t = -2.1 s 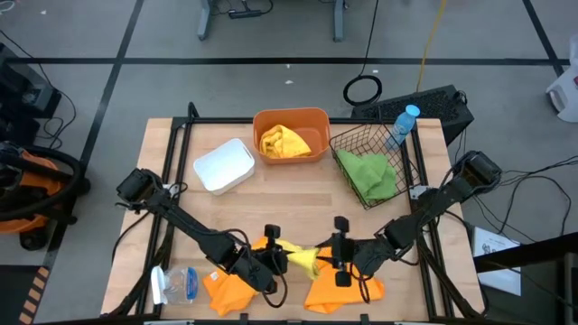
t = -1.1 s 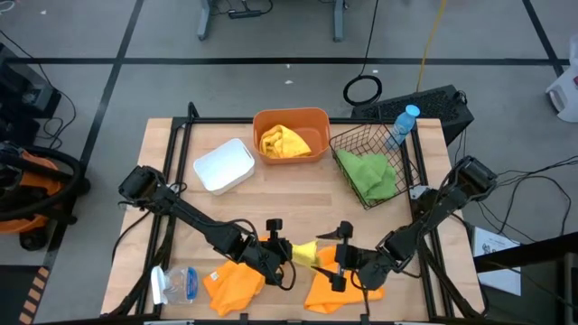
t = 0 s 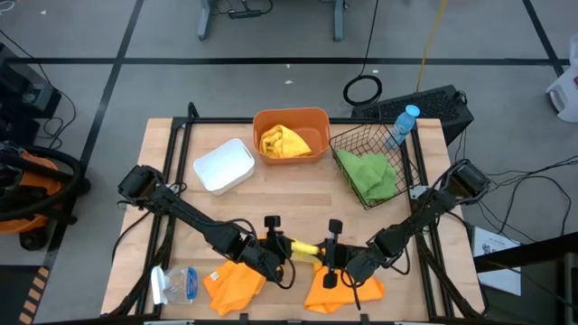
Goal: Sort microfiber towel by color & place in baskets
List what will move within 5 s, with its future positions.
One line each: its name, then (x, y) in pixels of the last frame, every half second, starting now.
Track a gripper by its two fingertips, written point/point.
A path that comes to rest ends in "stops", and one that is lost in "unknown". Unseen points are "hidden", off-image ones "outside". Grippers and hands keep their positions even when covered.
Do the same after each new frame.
yellow towel: (305, 251) (305, 195) (304, 139) (289, 133) (292, 133) (295, 133) (299, 133) (304, 133) stops
robot's left gripper: (295, 241)/(295, 249) (269, 193)/(279, 211) (274, 189)/(282, 206) (284, 205)/(289, 226) (276, 211)/(281, 232) (276, 211)/(281, 232) (276, 211)/(281, 232) (276, 211)/(281, 232) (277, 215)/(281, 236) (262, 249)/(263, 271) (255, 271)/(256, 293)
robot's right gripper: (304, 249)/(304, 247) (320, 191)/(320, 191) (317, 127)/(317, 126) (291, 126)/(291, 125) (300, 123)/(301, 123) (300, 128)/(304, 124) (304, 128)/(313, 119) (315, 130)/(322, 119) (331, 208)/(330, 194) (339, 253)/(335, 239) (331, 271)/(327, 256)

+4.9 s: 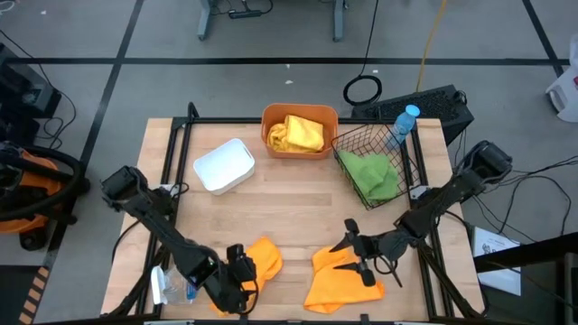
orange towel with tag: (240, 278) (253, 270) (266, 262) (277, 259) (279, 258) (280, 265) (284, 283) (286, 291) (286, 285) (281, 267) (269, 231)
robot's left gripper: (255, 270)/(256, 292) (255, 274)/(255, 290) (266, 273)/(266, 275) (283, 271)/(283, 272) (292, 256)/(293, 258) (291, 258)/(292, 260) (274, 270)/(274, 291) (285, 287)/(283, 312) (291, 282)/(290, 296) (287, 279)/(287, 280) (260, 227)/(260, 227)
robot's right gripper: (333, 268)/(329, 253) (320, 283)/(316, 268) (306, 285)/(304, 269) (282, 288)/(284, 262) (273, 275)/(281, 250) (274, 267)/(276, 260) (284, 277)/(284, 277) (287, 290)/(287, 290) (288, 287)/(288, 286) (296, 277)/(294, 265) (324, 272)/(325, 251)

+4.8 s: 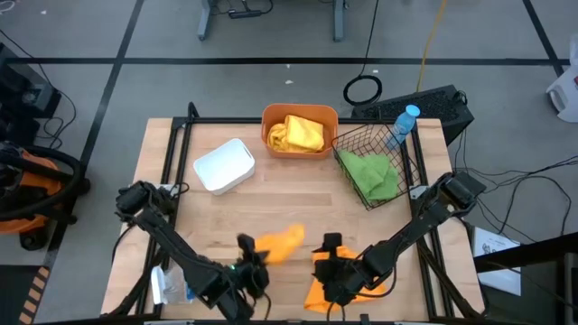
orange towel with tag: (275, 246) (259, 208) (265, 221) (274, 245) (273, 250) (273, 252) (273, 254) (273, 258) (275, 262) (279, 260) (280, 258)
robot's left gripper: (275, 253)/(275, 254) (241, 202)/(241, 203) (270, 233)/(270, 235) (271, 250)/(271, 252) (272, 254)/(272, 256) (272, 256)/(271, 258) (275, 251)/(275, 253) (270, 243)/(271, 259) (265, 245)/(268, 272) (281, 244)/(283, 267) (283, 265)/(282, 269)
robot's right gripper: (312, 273)/(312, 253) (332, 277)/(333, 256) (310, 261)/(320, 240) (285, 265)/(292, 239) (279, 260)/(286, 234) (273, 266)/(276, 236) (275, 256)/(275, 250) (278, 260)/(278, 260) (282, 263)/(282, 263) (285, 265)/(284, 264) (288, 275)/(287, 273)

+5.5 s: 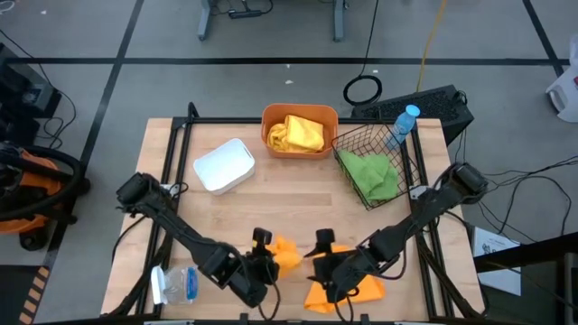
orange towel with tag: (280, 255) (261, 204) (240, 168) (230, 167) (226, 171) stops
robot's left gripper: (278, 256)/(278, 257) (258, 207)/(258, 209) (237, 156)/(238, 157) (229, 161)/(230, 162) (229, 165)/(231, 168) (223, 156)/(228, 165) (215, 148)/(225, 164) (212, 145)/(223, 162) (218, 140)/(229, 159) (226, 164)/(230, 173) (221, 154)/(224, 158)
robot's right gripper: (306, 277)/(304, 259) (331, 276)/(330, 257) (331, 271)/(331, 254) (332, 262)/(331, 248) (328, 247)/(329, 236) (325, 238)/(326, 227) (325, 238)/(326, 227) (323, 234)/(324, 222) stops

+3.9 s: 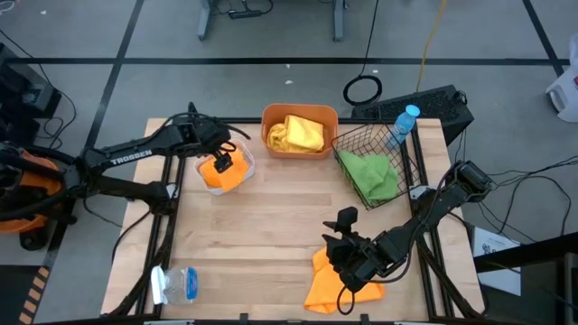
orange towel: (341, 281) (341, 281) (341, 281) (341, 281) (341, 281) (341, 281) (341, 281) (341, 281) (339, 282) (337, 281) (328, 271)
robot's left gripper: (216, 136)/(228, 154) (228, 165)/(233, 178) (221, 152)/(224, 157) (222, 166)/(224, 170) (230, 153)/(232, 157) (228, 164)/(231, 168) (226, 154)/(229, 159) (254, 180)/(256, 186) (271, 213)/(272, 220) (279, 221)/(280, 227) (289, 224)/(289, 231)
robot's right gripper: (323, 233)/(324, 222) (323, 233)/(324, 222) (324, 232)/(325, 221) (324, 231)/(325, 220) (323, 228)/(324, 217) (325, 228)/(326, 217) (330, 232)/(331, 221) (355, 262)/(357, 248) (350, 272)/(353, 248) (346, 270)/(348, 252) (338, 255)/(338, 254)

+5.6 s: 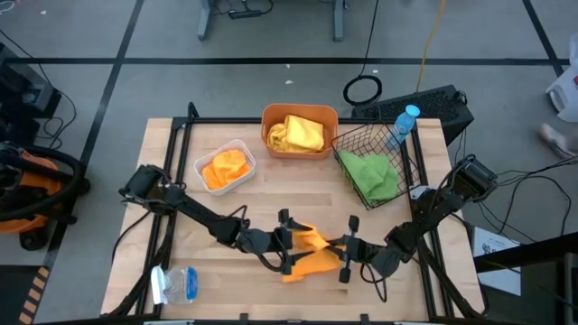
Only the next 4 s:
orange towel: (312, 254) (307, 254) (302, 254) (302, 253) (301, 252) (298, 254) (301, 257) (310, 260) (312, 259)
robot's left gripper: (312, 230)/(313, 252) (314, 237)/(314, 251) (304, 247)/(303, 248) (303, 249)/(303, 251) (303, 249)/(303, 250) (304, 244)/(303, 252) (295, 240)/(295, 253) stops
robot's right gripper: (320, 243)/(320, 243) (317, 239)/(317, 239) (335, 266)/(334, 256) (316, 276)/(317, 257) (307, 254)/(308, 240) (308, 255)/(310, 245) (314, 262)/(314, 261) (320, 260)/(320, 260) (320, 261)/(320, 261)

